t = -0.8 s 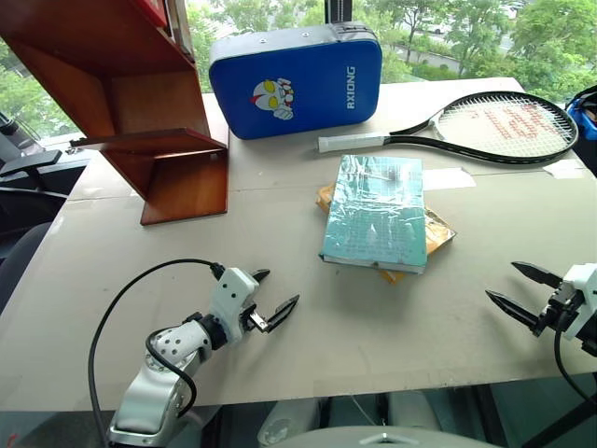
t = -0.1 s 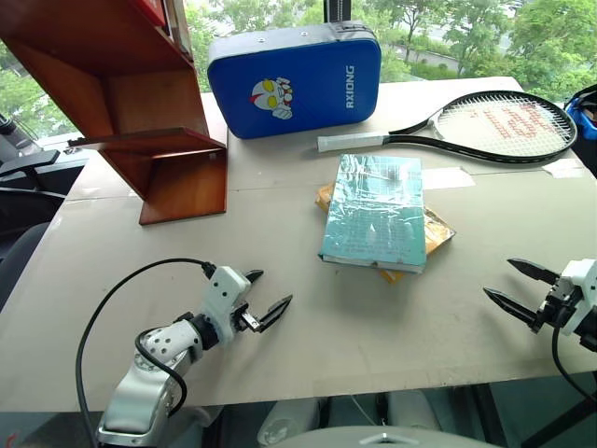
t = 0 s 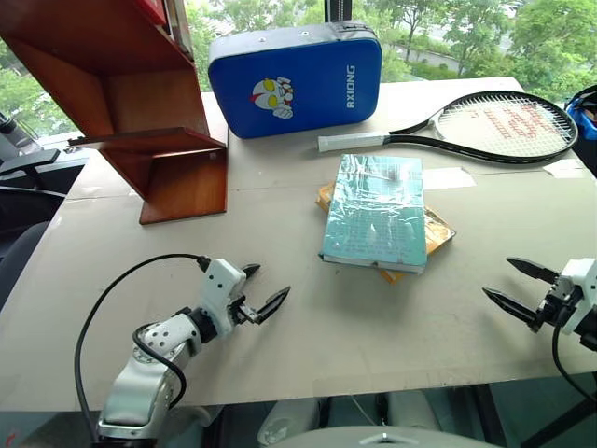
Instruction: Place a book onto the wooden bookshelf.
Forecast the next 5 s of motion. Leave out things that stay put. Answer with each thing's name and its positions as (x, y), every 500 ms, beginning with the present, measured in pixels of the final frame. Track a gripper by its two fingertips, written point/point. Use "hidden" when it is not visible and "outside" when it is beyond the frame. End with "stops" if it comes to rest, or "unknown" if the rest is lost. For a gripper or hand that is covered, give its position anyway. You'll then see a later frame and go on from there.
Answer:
teal plastic-wrapped book: (376, 212) (378, 210) (386, 206) (411, 143) (386, 65) (280, 86) (174, 107) (128, 116) (136, 114) (149, 112) (148, 112)
left gripper: (260, 265)/(290, 287) (312, 250)/(331, 251) (344, 239)/(355, 228) (341, 187)/(345, 176) (290, 102)/(288, 89) (200, 113)/(197, 98) (110, 124)/(105, 108) (37, 141)/(66, 144) (105, 171)/(138, 183) (235, 146)/(262, 150) (265, 108)/(289, 108)
right gripper: (506, 259)/(482, 287) (499, 245)/(477, 280) (494, 235)/(474, 276) (492, 212)/(472, 252) (484, 162)/(468, 200) (476, 148)/(461, 184) (467, 134)/(453, 167) (461, 130)/(448, 162) (458, 136)/(446, 167) (464, 136)/(449, 170) (472, 134)/(454, 169)

